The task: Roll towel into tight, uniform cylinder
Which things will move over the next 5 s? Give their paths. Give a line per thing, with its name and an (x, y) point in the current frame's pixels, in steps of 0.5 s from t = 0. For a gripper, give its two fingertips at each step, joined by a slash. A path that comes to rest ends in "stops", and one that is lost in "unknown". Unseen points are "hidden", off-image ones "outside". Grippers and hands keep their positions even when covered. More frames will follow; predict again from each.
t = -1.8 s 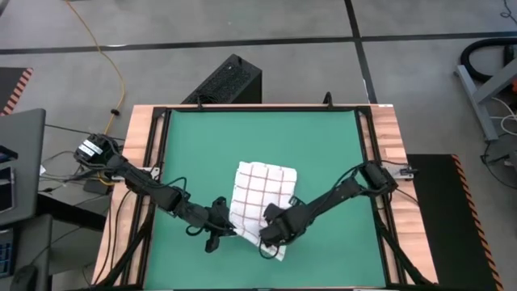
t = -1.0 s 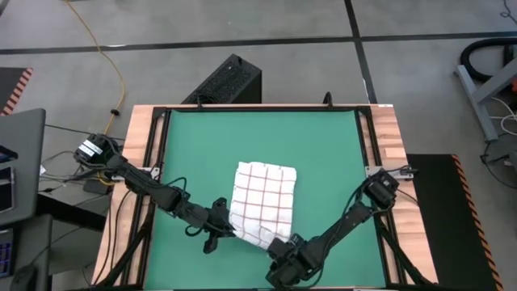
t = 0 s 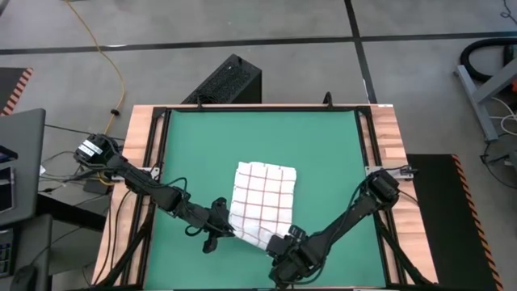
white towel with red checks: (263, 205) (262, 205) (257, 200) (249, 192) (245, 159) (237, 116) (234, 120) (239, 151) (243, 183) stops
robot's left gripper: (236, 233)/(235, 236) (236, 233)/(235, 236) (233, 240)/(233, 241) (231, 208)/(231, 209) (225, 141)/(225, 142) (221, 80)/(221, 80) (220, 114)/(221, 114) (221, 180)/(221, 180) (223, 218)/(223, 218) (220, 221)/(221, 221) (218, 212)/(218, 212)
robot's right gripper: (275, 260)/(281, 248) (276, 265)/(282, 254) (279, 243)/(279, 242) (269, 190)/(269, 190) (267, 133)/(267, 132) (265, 87)/(265, 86) (264, 102)/(264, 101) (266, 171)/(266, 171) (273, 214)/(273, 214) (265, 213)/(265, 213) (265, 209)/(265, 209)

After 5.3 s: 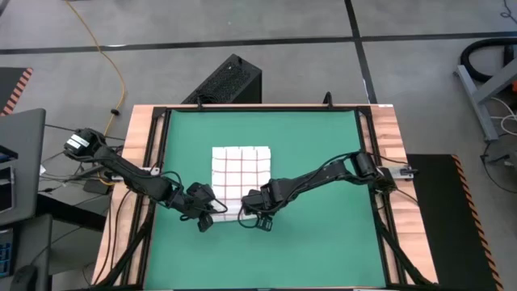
robot's left gripper: (217, 211)/(217, 211) (215, 211)/(216, 214) (211, 212)/(211, 215) (212, 222)/(212, 222) (216, 234)/(216, 234) (222, 218)/(222, 218) (216, 209)/(216, 209) (208, 208)/(208, 208) (219, 213)/(219, 213) stops
robot's right gripper: (267, 209)/(267, 209) (266, 209)/(266, 208) (265, 209)/(265, 209) (264, 208)/(265, 207) (263, 207)/(263, 207) (263, 207)/(263, 207) (263, 207)/(263, 206) (263, 206)/(263, 205) (263, 206)/(263, 206) (262, 206)/(263, 204) (265, 205)/(265, 197)

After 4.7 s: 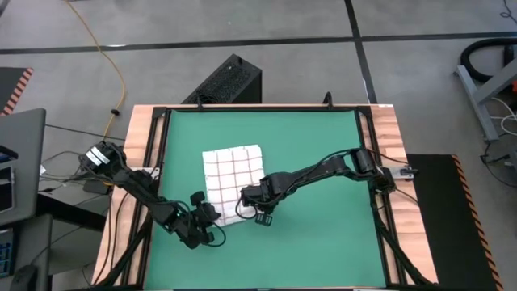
white towel with red checks: (235, 184) (235, 184) (235, 184) (234, 184) (240, 188) (245, 191) (242, 194) (238, 192) (237, 193) (230, 192) (220, 192)
robot's left gripper: (218, 215)/(218, 215) (217, 215)/(217, 215) (217, 215)/(217, 215) (218, 214)/(218, 214) (218, 215)/(218, 215) (222, 222)/(222, 222) (224, 227)/(224, 227) (223, 230)/(223, 230) stops
robot's right gripper: (263, 207)/(265, 202) (265, 212)/(261, 202) (262, 215)/(258, 206) (268, 213)/(265, 203) (269, 204)/(269, 201) (273, 220)/(273, 219) (268, 208)/(268, 208) (269, 199)/(269, 199) (265, 202)/(265, 202) (260, 192)/(260, 192) (252, 185)/(253, 185)

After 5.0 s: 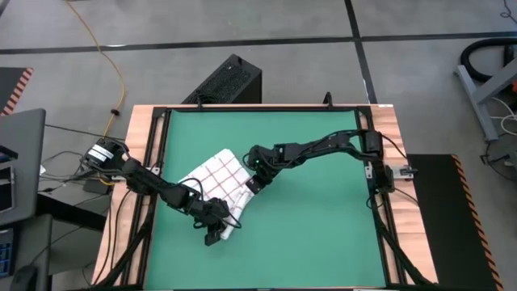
white towel with red checks: (220, 192) (235, 197) (246, 200) (242, 193) (238, 180) (238, 180) (238, 180) (238, 182) stops
robot's left gripper: (223, 233)/(223, 233) (223, 232)/(223, 232) (223, 235)/(223, 235) (224, 235)/(224, 235) (220, 238)/(220, 238) (225, 216)/(225, 216) (233, 206)/(233, 206) (241, 214)/(241, 214) (236, 215)/(236, 215) stops
robot's right gripper: (252, 185)/(253, 185) (264, 196)/(264, 196) (274, 219)/(274, 218) (272, 202)/(272, 202) (270, 184)/(270, 184) (270, 185)/(270, 185) (270, 184)/(270, 184) (270, 184)/(270, 184) (269, 185)/(271, 185) (267, 179)/(270, 175) (273, 199)/(267, 188)

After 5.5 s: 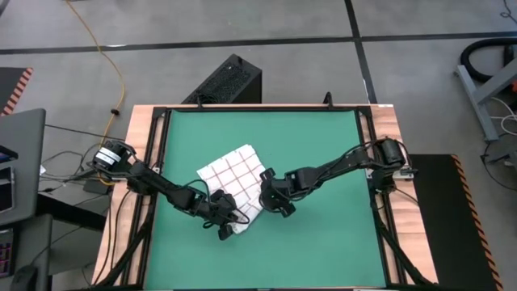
white towel with red checks: (238, 187) (237, 190) (235, 192) (232, 192) (229, 191) (229, 190) (229, 188) (228, 186) (227, 184) stops
robot's left gripper: (235, 219)/(235, 219) (237, 224)/(237, 224) (235, 230)/(235, 230) (235, 230)/(235, 230) (235, 230)/(235, 230) (227, 241)/(227, 241) (237, 206)/(237, 206) (245, 226)/(245, 226) (236, 228)/(236, 228) (225, 215)/(225, 215) (221, 207)/(221, 207)
robot's right gripper: (268, 201)/(263, 191) (267, 199)/(267, 198) (269, 199)/(269, 198) (265, 195)/(265, 194) (259, 189)/(259, 189) (259, 191)/(259, 191) (257, 190)/(257, 190) (255, 189)/(256, 189) stops

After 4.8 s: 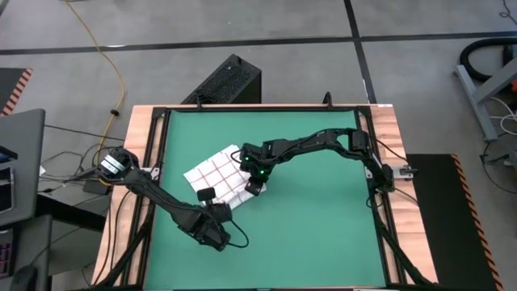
white towel with red checks: (225, 182) (225, 182) (225, 181) (225, 181) (223, 182) (221, 179) (220, 178) stops
robot's left gripper: (223, 210)/(223, 210) (221, 209)/(221, 209) (214, 207)/(214, 207) (214, 207)/(214, 207) (206, 206)/(206, 206) (200, 200)/(200, 200) stops
robot's right gripper: (252, 188)/(252, 187) (252, 188)/(252, 187) (252, 186)/(253, 183) (258, 175)/(258, 172) (275, 173)/(271, 169) (252, 199)/(241, 190) (251, 191)/(242, 182) (251, 188)/(242, 178) (247, 195)/(237, 186) (253, 196)/(244, 187) (249, 182)/(247, 177)

